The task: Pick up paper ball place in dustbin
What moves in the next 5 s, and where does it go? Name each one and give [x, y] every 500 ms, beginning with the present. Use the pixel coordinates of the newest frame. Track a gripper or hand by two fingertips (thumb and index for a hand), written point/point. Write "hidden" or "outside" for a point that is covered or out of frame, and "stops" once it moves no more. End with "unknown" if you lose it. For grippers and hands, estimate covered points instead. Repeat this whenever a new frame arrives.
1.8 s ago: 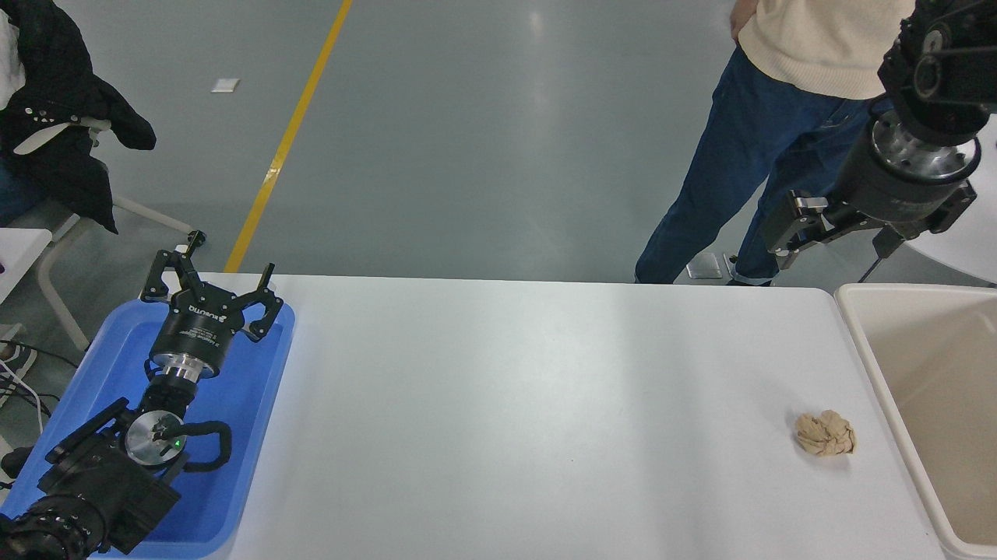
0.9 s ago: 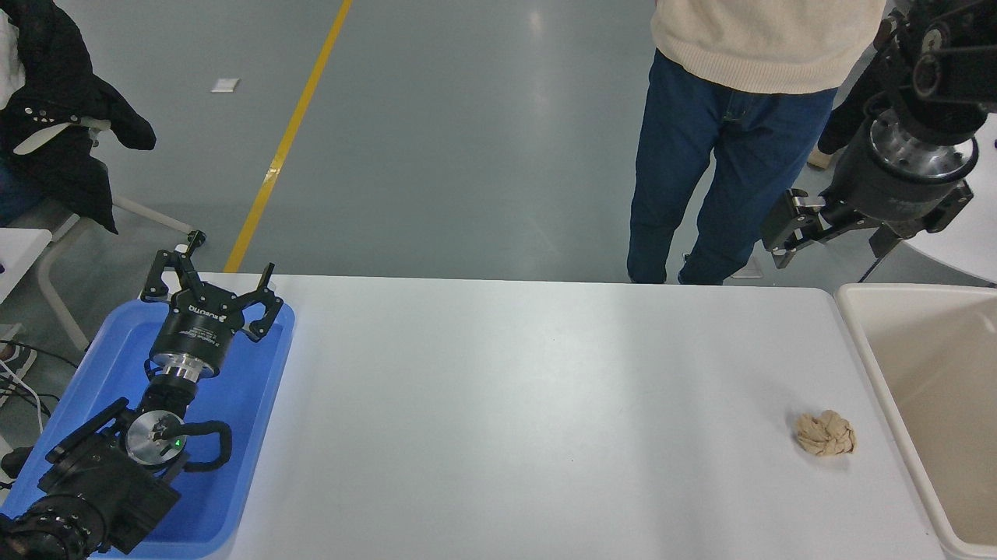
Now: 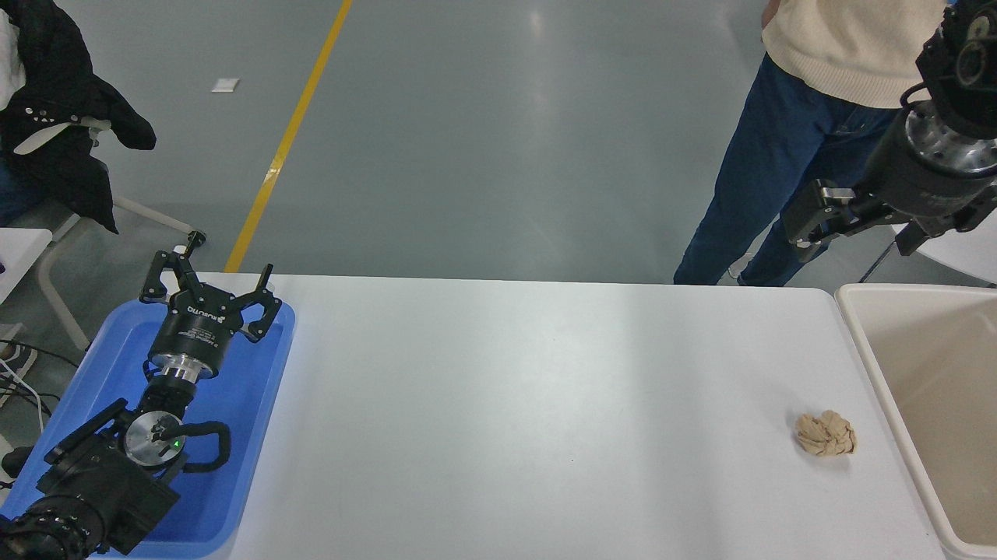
crumpled brown paper ball: [826, 434] [826, 434] [826, 434] [826, 434] [826, 434] [826, 434] [824, 434] [822, 436] [839, 452] [823, 469] [836, 385]
robot's right gripper: [808, 252]/[902, 247] [824, 302]/[916, 304] [849, 350]/[931, 362] [830, 403]/[903, 416] [819, 410]/[888, 427] [803, 412]/[869, 431] [802, 422]/[867, 438] [819, 438]/[819, 438] [842, 450]/[842, 450] [813, 477]/[813, 477] [805, 383]/[805, 383]

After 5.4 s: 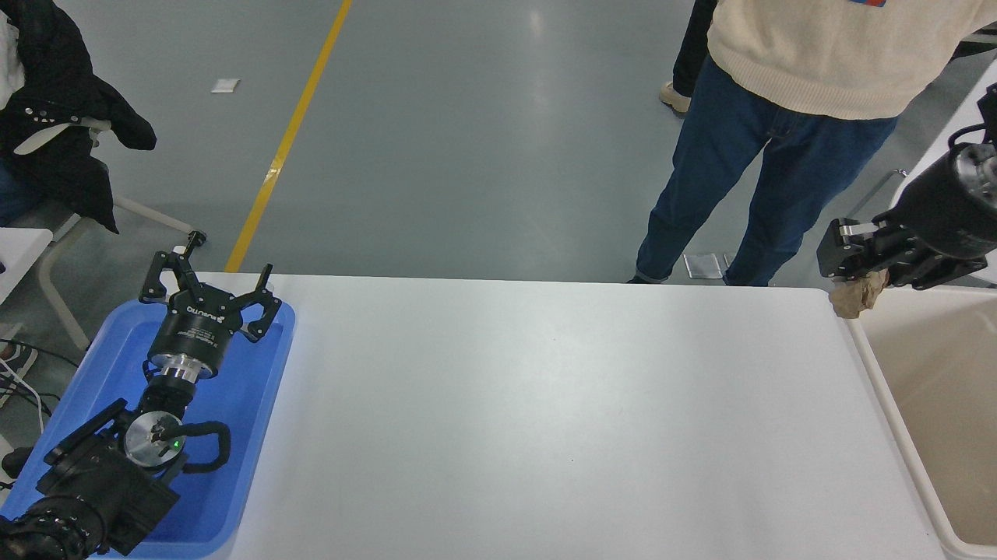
crumpled brown paper ball: [857, 291] [942, 278] hidden hidden hidden hidden hidden hidden hidden hidden hidden
human hand on the left: outside [709, 50]/[704, 63] [728, 45]/[720, 59] [743, 45]/[742, 64] [748, 51]/[765, 76] [749, 53]/[766, 76] [745, 52]/[762, 75] [743, 50]/[761, 71] [781, 50]/[798, 69] [868, 61]/[887, 79] outside
human hand on the right: outside [892, 114]/[883, 127] [879, 91]/[869, 112] [871, 81]/[859, 101] [866, 89]/[847, 98] [869, 84]/[849, 93] [864, 78]/[843, 89] [861, 67]/[841, 79] [895, 62]/[877, 74] [979, 68]/[962, 79] [910, 81]/[891, 92]
robot's right gripper: [843, 291]/[843, 291] [925, 266]/[925, 266] outside outside outside outside [990, 370]/outside [981, 369]/outside [922, 372]/[993, 407] [849, 339]/[911, 373] [782, 265]/[811, 316]

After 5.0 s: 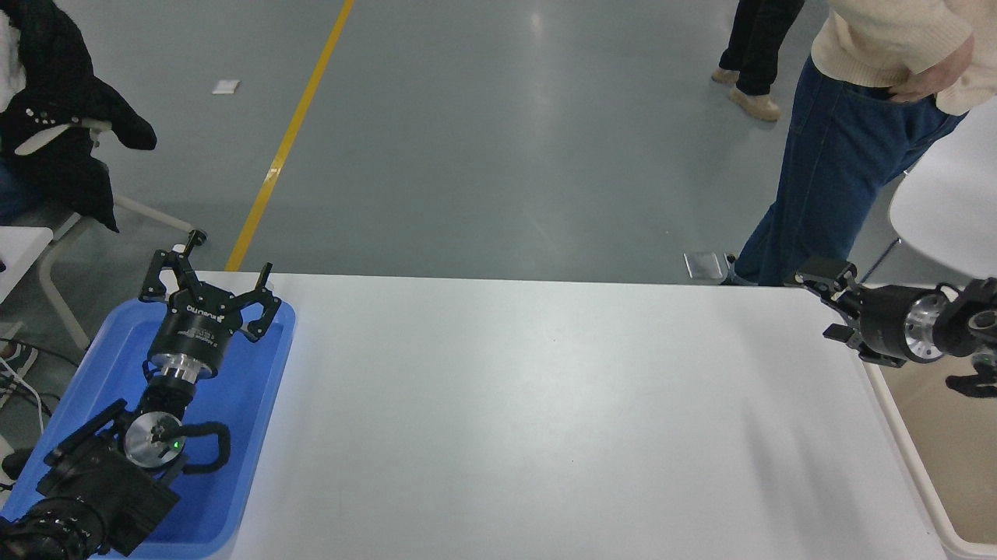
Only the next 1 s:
robot's right gripper: [780, 263]/[808, 314] [750, 197]/[727, 254] [781, 212]/[739, 258]

